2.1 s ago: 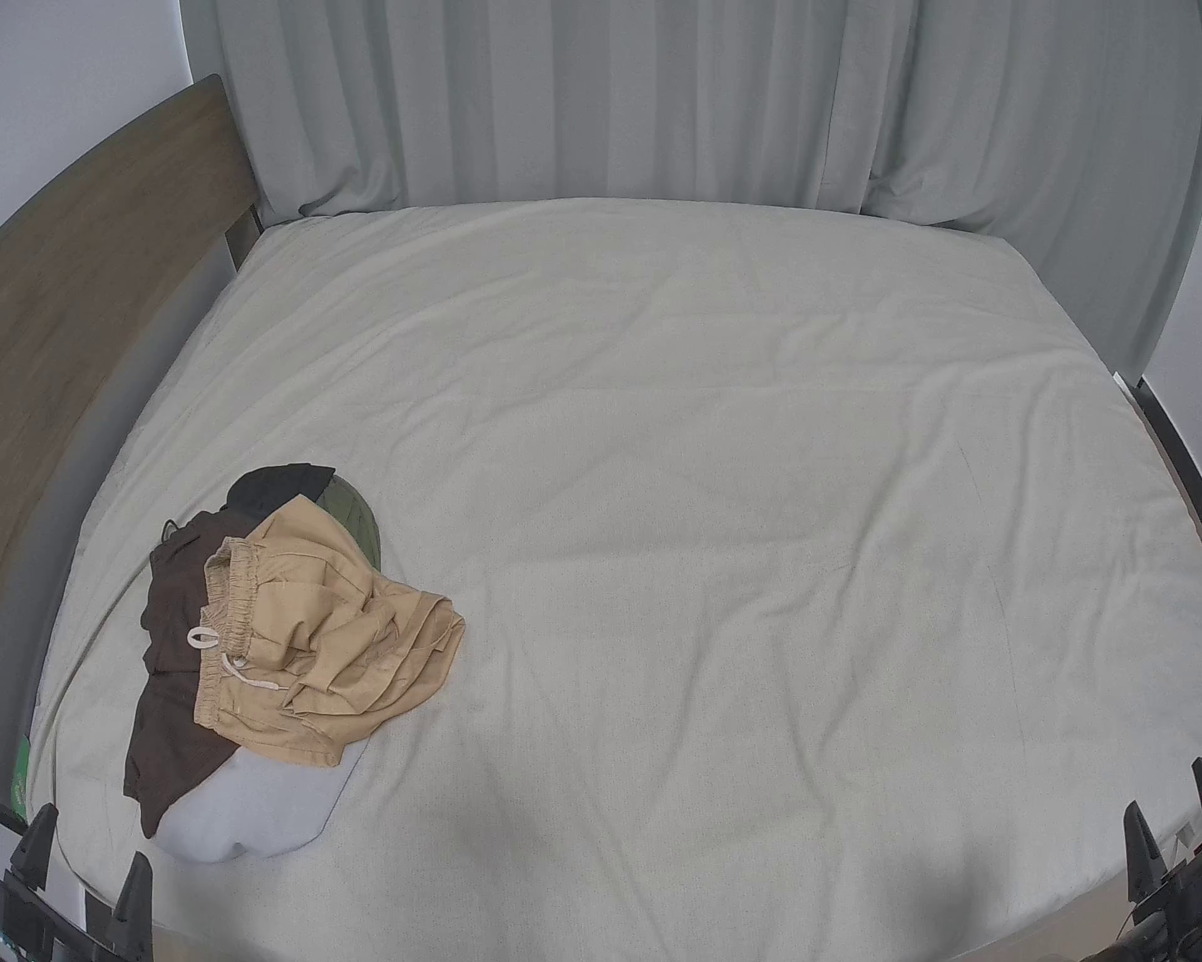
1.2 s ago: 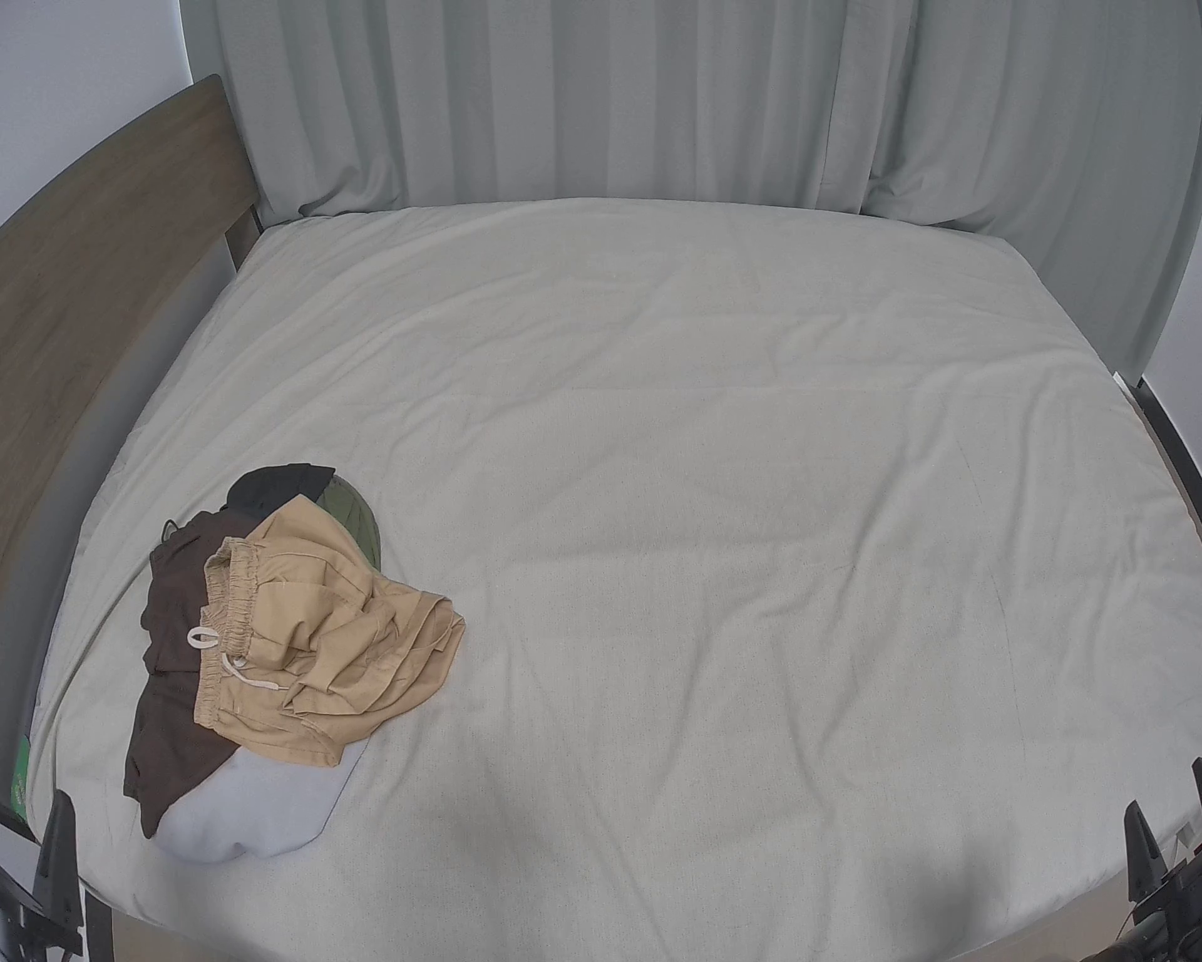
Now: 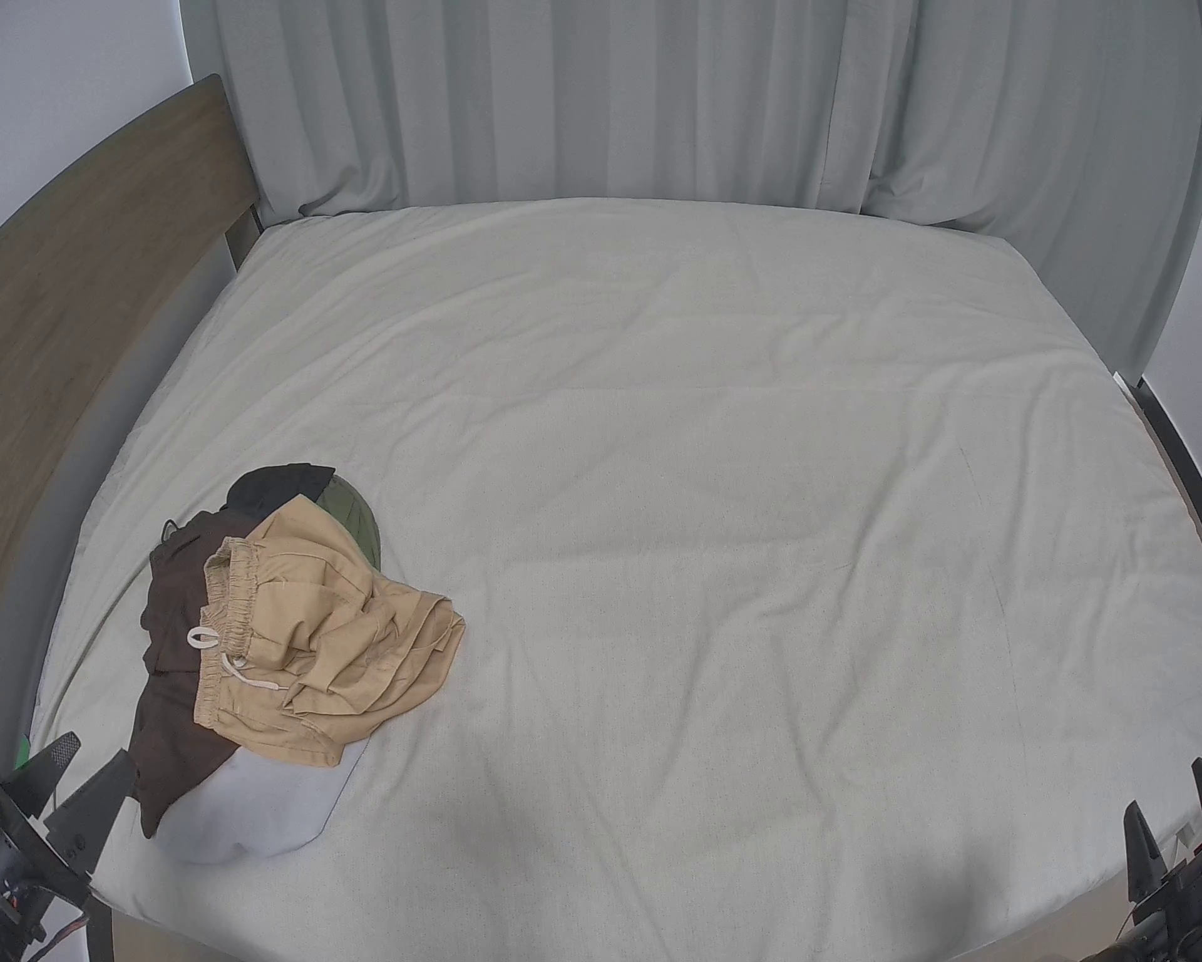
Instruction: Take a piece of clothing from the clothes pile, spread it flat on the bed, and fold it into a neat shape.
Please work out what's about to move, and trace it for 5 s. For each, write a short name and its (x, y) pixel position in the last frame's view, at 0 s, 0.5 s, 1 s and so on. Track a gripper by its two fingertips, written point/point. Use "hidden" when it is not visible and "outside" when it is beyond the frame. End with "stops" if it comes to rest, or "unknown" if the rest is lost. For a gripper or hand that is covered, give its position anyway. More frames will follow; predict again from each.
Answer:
robot's left gripper: (79, 738)/(130, 758) (114, 706)/(164, 717) (156, 652)/(204, 652) (168, 606)/(211, 589) (182, 586)/(225, 562) (196, 569)/(240, 540) (209, 575)/(251, 548) (238, 585)/(279, 560) (263, 581)/(303, 554) (282, 573)/(284, 571) (275, 576)/(277, 575)

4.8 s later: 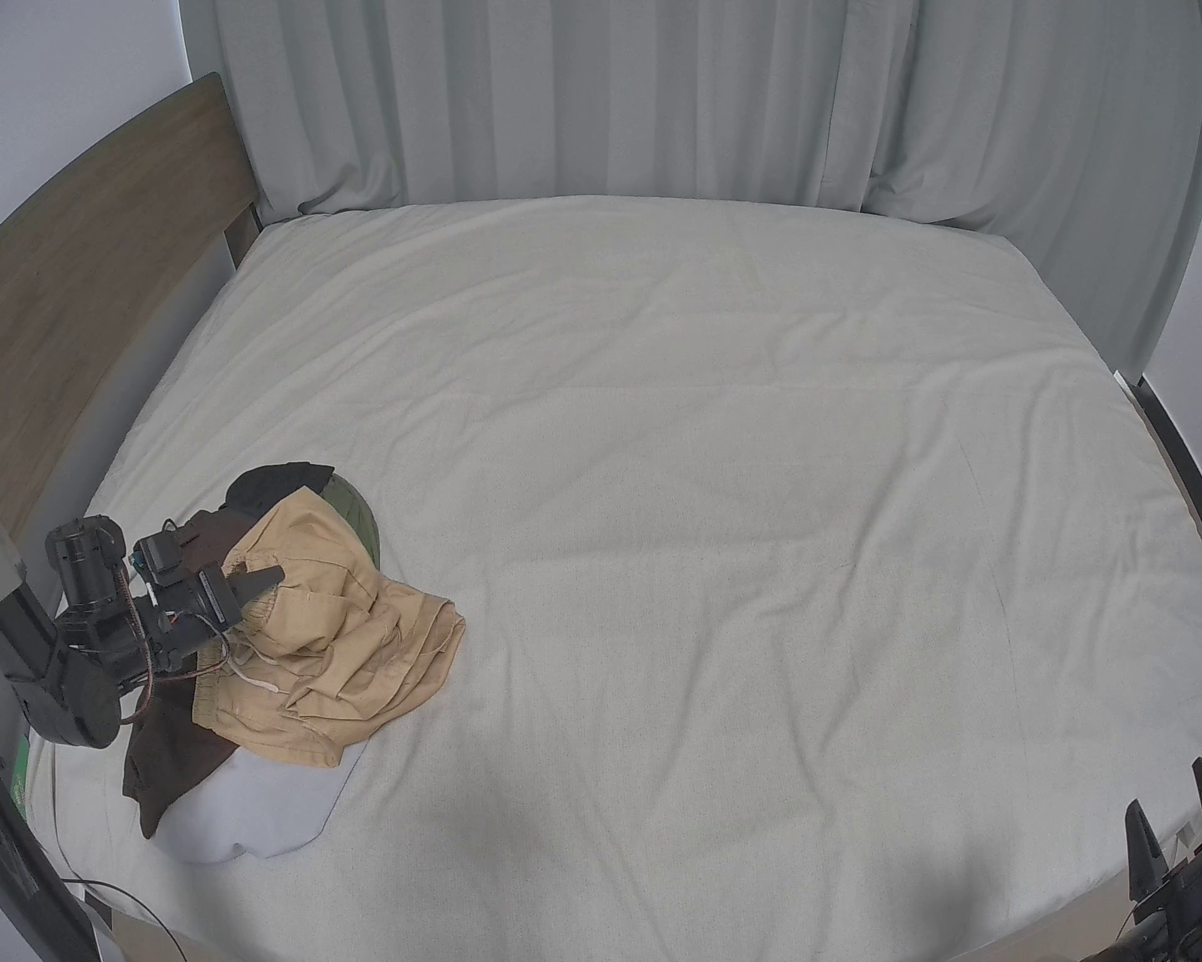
tan drawstring shorts: (316, 637) (317, 637) (323, 641) (325, 643) (326, 643) (345, 629) (373, 591) (423, 624) (505, 690) (741, 680) (838, 685)
robot's left gripper: (280, 577)/(282, 575) (264, 576)/(266, 575) (273, 588)/(275, 587) (258, 564)/(259, 561) (246, 516)/(247, 511) (250, 451)/(249, 445) (204, 325)/(202, 316) (267, 452)/(267, 445) (547, 609)/(551, 606) (995, 497)/(1004, 490) (792, 428)/(798, 422)

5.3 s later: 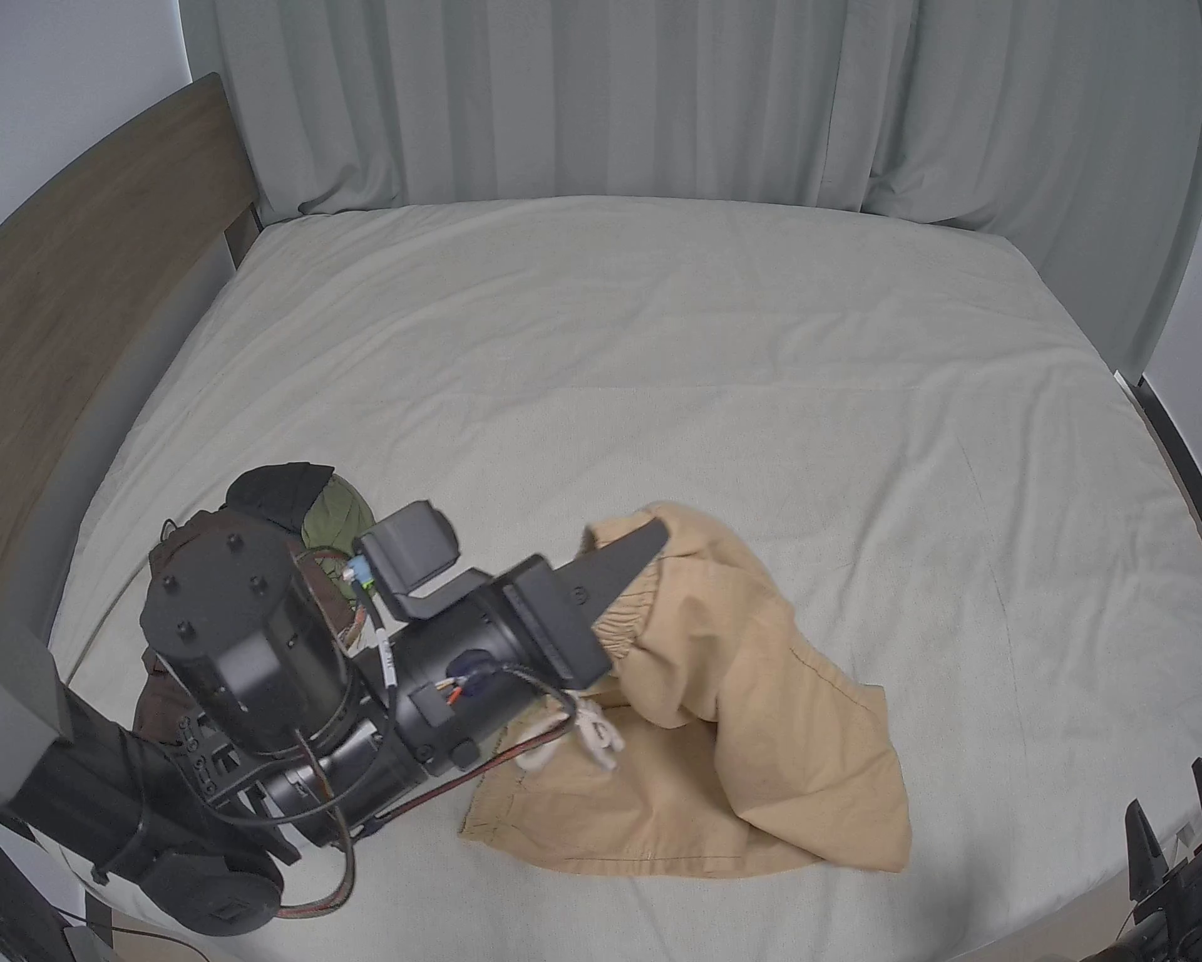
tan drawstring shorts: (695, 725) (655, 735) (639, 750) (637, 755) stops
robot's left gripper: (644, 537)/(650, 535) (479, 594)/(483, 593) (395, 638)/(399, 639) (387, 656)/(391, 657) (394, 667)/(398, 668) (395, 671)/(399, 672) stops
robot's right gripper: (1135, 801)/(1197, 761) (1135, 801)/(1197, 760) (1134, 802)/(1197, 760) (1133, 803)/(1197, 760) (1133, 804)/(1196, 760) (1131, 805)/(1195, 760) (1180, 761)/outside (1159, 765)/outside (1104, 780)/(1159, 702) (1060, 794)/(1107, 713) (1024, 725)/(1060, 652)

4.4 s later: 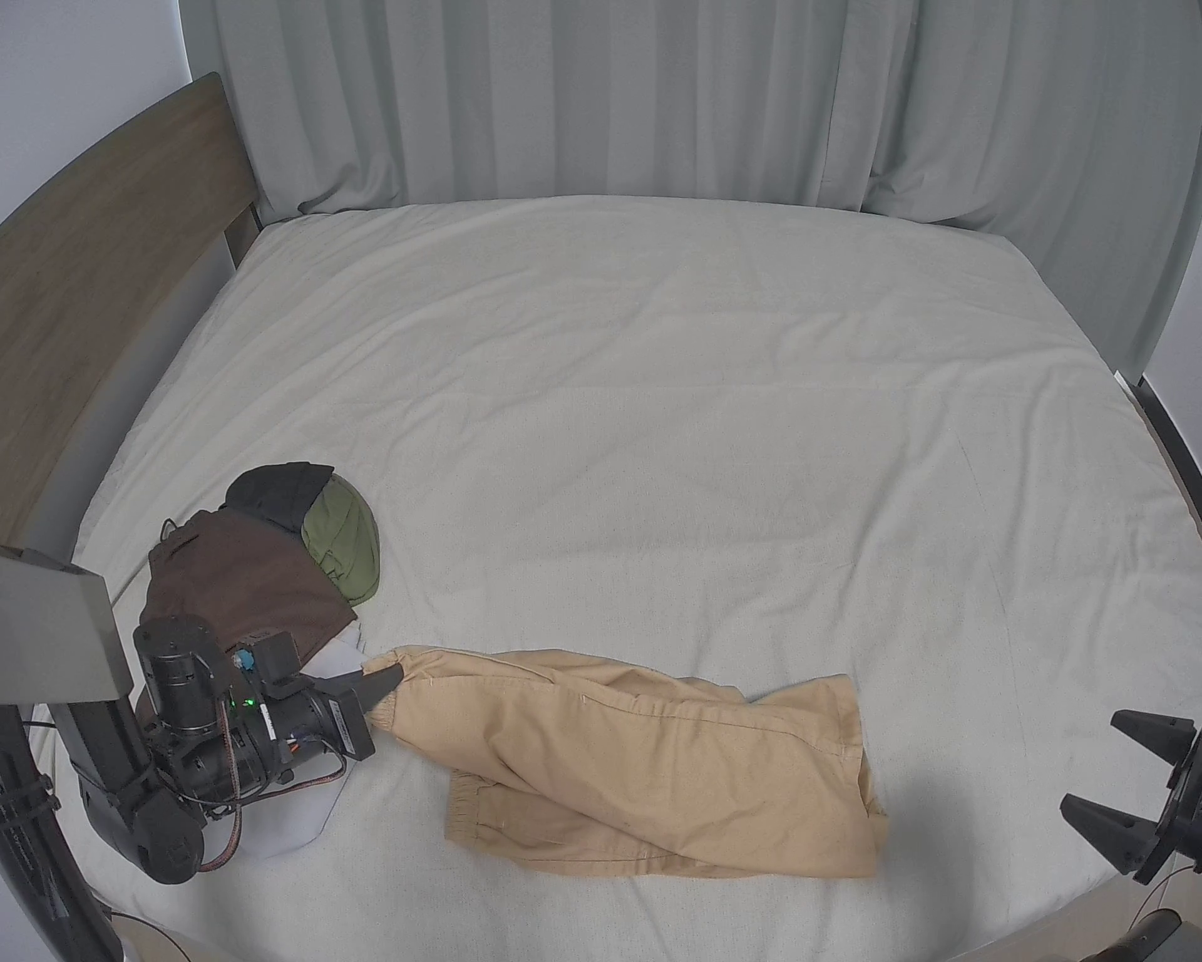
robot's right gripper: (1065, 796)/(1114, 716) (1034, 738)/(1071, 659) (1003, 699)/(1036, 650) (945, 701)/(983, 675) (910, 714)/(952, 700) (878, 728)/(924, 725) (857, 741)/(904, 739) (840, 745)/(887, 749) (825, 737)/(871, 745) (816, 749)/(859, 760) (826, 755)/(837, 758)

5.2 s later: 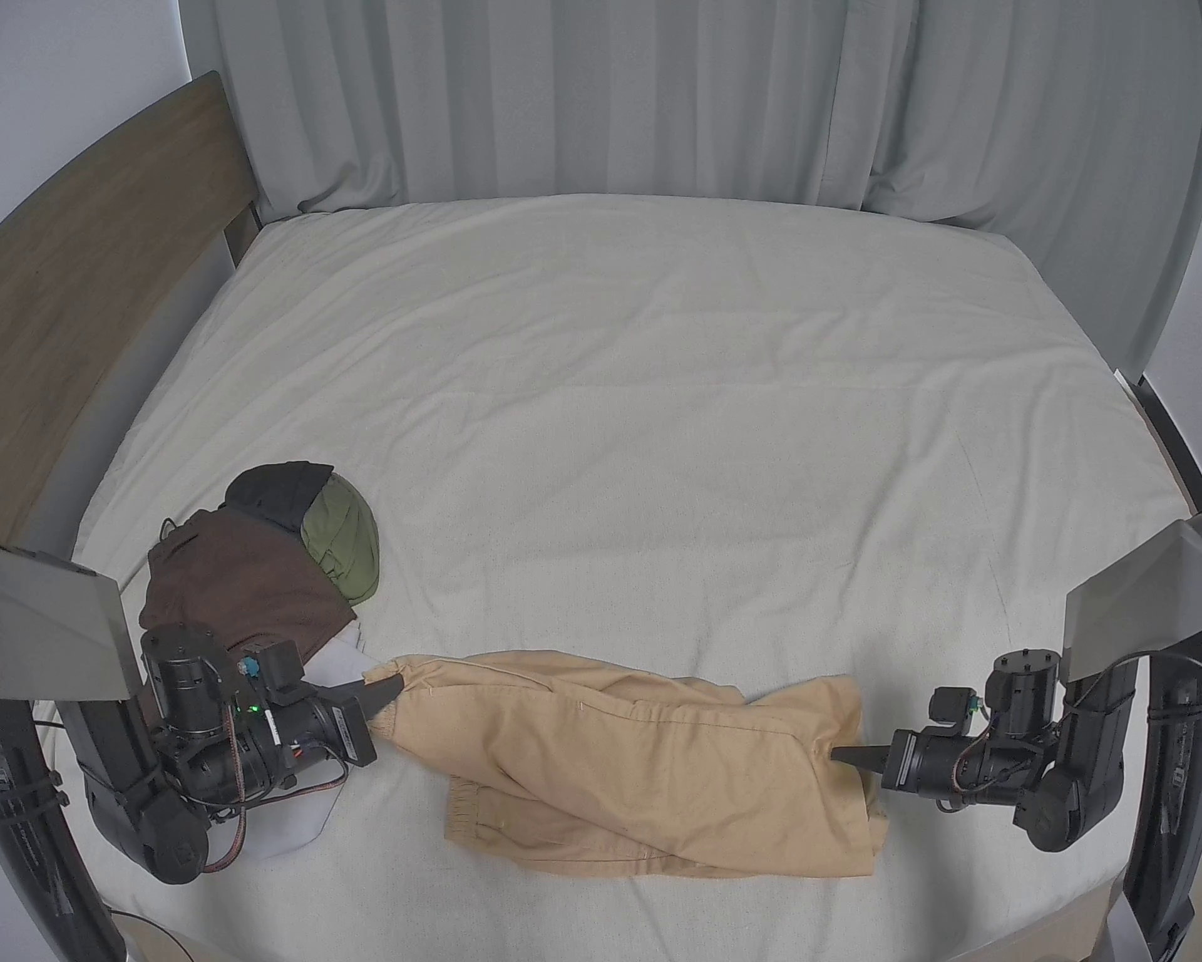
tan drawstring shorts: (637, 761) (638, 761) (639, 761) (640, 761) (640, 761) (641, 760) (642, 756) (641, 749) (635, 725) (626, 706) (622, 693)
robot's left gripper: (397, 682)/(401, 683) (397, 682)/(401, 683) (398, 682)/(402, 683) (399, 682)/(403, 683) (399, 682)/(404, 683) (400, 682)/(404, 683) (400, 681)/(404, 682) (397, 637)/(401, 638) (374, 582)/(377, 583) (359, 552)/(362, 552) (356, 544)/(359, 544)
robot's right gripper: (835, 750)/(838, 750) (880, 724)/(881, 724) (883, 727)/(884, 727) (847, 734)/(872, 737) (822, 741)/(851, 742) (799, 749)/(832, 750) (816, 744)/(818, 744) (827, 698)/(828, 698) (834, 659)/(836, 658) (830, 626)/(831, 625) (835, 584)/(837, 584)

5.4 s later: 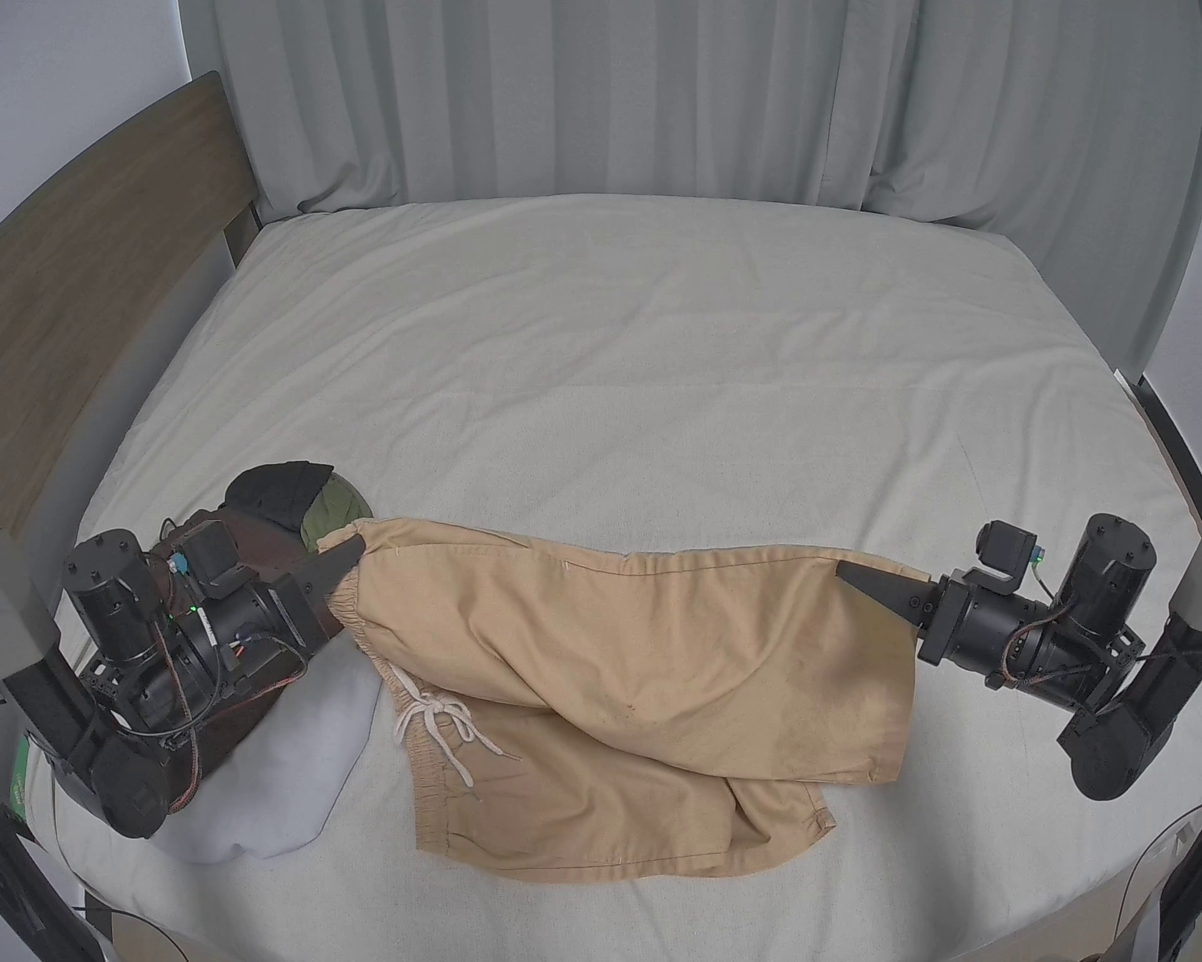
tan drawstring shorts: (624, 686) (625, 673) (627, 659) (627, 648) (625, 645) (623, 646) (621, 645) (615, 638) (609, 625) stops
robot's left gripper: (357, 544)/(361, 544) (358, 539)/(362, 539) (354, 525)/(358, 526) (347, 513)/(350, 513) (335, 507)/(339, 507) (334, 508)/(338, 508) (334, 511)/(338, 511) (337, 502)/(340, 502) (348, 490)/(351, 489) (363, 471)/(367, 470) (382, 463)/(385, 461)
robot's right gripper: (841, 564)/(843, 563) (854, 534)/(855, 534) (869, 517)/(870, 517) (886, 509)/(887, 509) (892, 507)/(893, 507) (897, 510)/(899, 510) (888, 512)/(890, 511) (871, 488)/(873, 488) (857, 445)/(859, 445) (840, 428)/(842, 428) (834, 430)/(836, 430)

